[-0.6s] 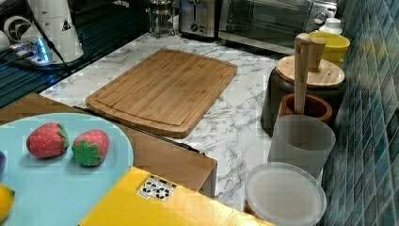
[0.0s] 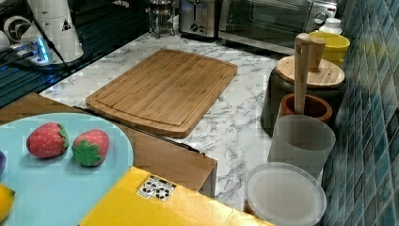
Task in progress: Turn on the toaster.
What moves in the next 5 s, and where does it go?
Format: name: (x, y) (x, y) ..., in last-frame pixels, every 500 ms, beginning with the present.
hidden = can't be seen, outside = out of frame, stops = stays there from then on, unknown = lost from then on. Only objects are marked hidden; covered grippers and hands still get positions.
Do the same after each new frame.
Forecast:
black toaster lever: (194, 2) (194, 2) (194, 2) (194, 2) (194, 2) (194, 2) (194, 2) (194, 5) (194, 9) (194, 12) (194, 14)

